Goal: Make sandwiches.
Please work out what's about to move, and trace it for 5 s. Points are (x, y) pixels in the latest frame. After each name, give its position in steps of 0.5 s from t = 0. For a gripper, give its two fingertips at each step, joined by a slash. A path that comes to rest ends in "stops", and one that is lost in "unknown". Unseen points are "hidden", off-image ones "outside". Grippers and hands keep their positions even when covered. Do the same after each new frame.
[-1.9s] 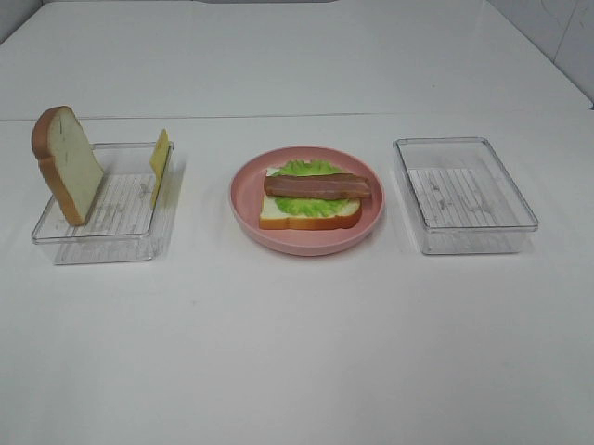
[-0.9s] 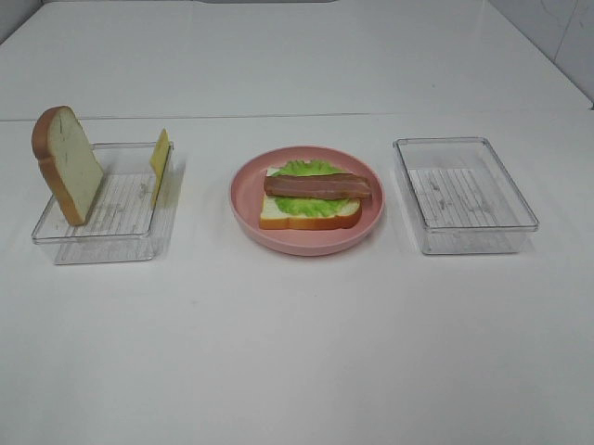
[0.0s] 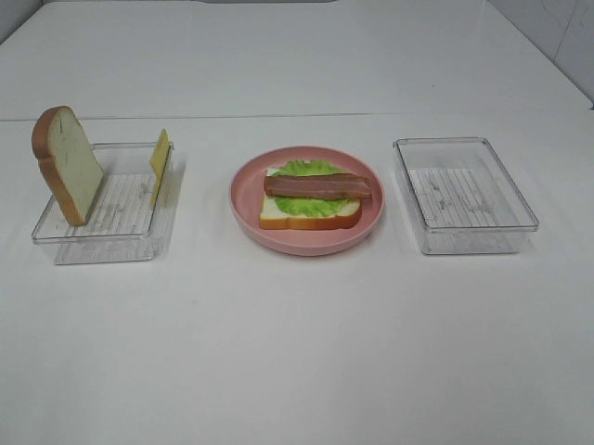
yellow cheese slice: (160, 166) (160, 166) (160, 166) (160, 166) (160, 166) (160, 166) (160, 166) (160, 166) (160, 166) (160, 167) (182, 140)
black robot gripper: outside outside outside (17, 59)/(118, 62) (92, 123)/(177, 130) (117, 153)/(194, 161) (130, 163)/(189, 169) (144, 169)/(181, 172) (151, 171)/(181, 172) (158, 170)/(170, 172) (180, 142)/(189, 144)

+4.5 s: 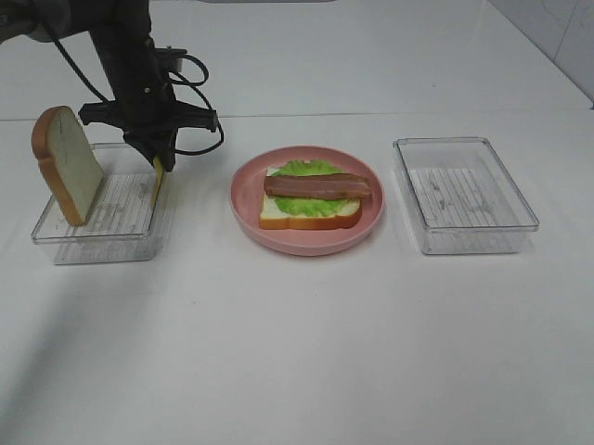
yellow cheese slice: (161, 167) (183, 138) (206, 109) (242, 95) (334, 139) (360, 156) (350, 161) (338, 168) (325, 176) (316, 181) (312, 188)
black robot gripper: (159, 170)/(169, 172) (182, 140)/(190, 142) (204, 111)/(212, 113) (242, 96)/(248, 97) (336, 140)/(341, 138) (363, 158)/(368, 155) (354, 163)/(360, 160) (334, 170)/(339, 168) (312, 178)/(318, 177) (293, 183)/(304, 183) (225, 150)/(300, 159)

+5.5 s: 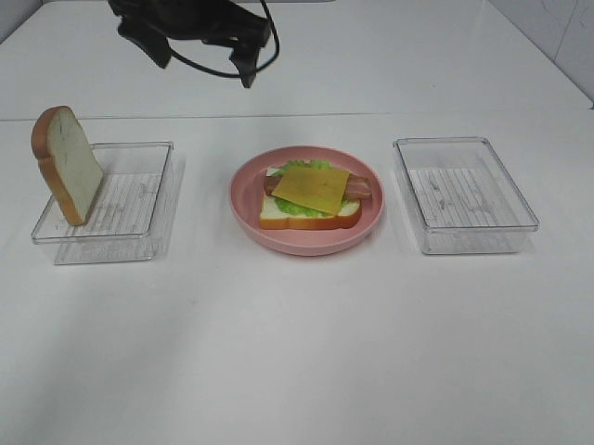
white bread slice: (68, 165) (68, 165) (68, 165) (69, 165) (70, 165) (70, 162) (62, 124) (84, 70) (178, 69) (255, 102) (301, 139)
black robot gripper: (163, 68)/(248, 87) (82, 81)/(168, 91) (0, 94)/(89, 95) (16, 115)/(83, 117) (32, 136)/(78, 139) (46, 153)/(72, 158) (37, 114)/(62, 120) (55, 59)/(80, 60) (149, 69)/(171, 62) (228, 109)/(248, 98) (276, 146)/(295, 133)

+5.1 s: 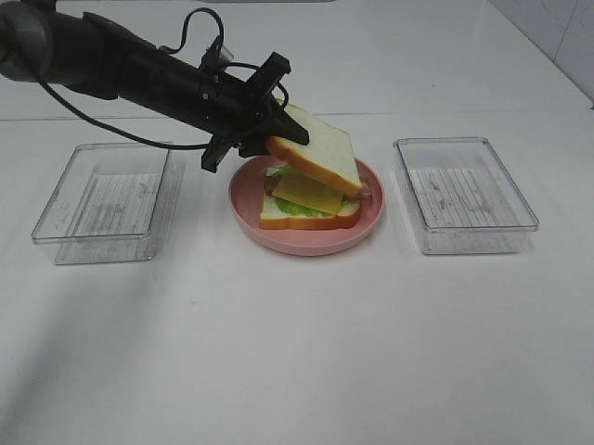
white bread slice: (314, 149) (313, 159) (311, 168) (307, 178) (303, 177) (297, 184) stops
black robot gripper: (289, 156)/(307, 143) (287, 164)/(306, 151) (286, 173)/(305, 160) (273, 185)/(312, 153) (252, 175)/(307, 137) (199, 152)/(265, 127) (57, 105)/(111, 100) outside outside outside outside

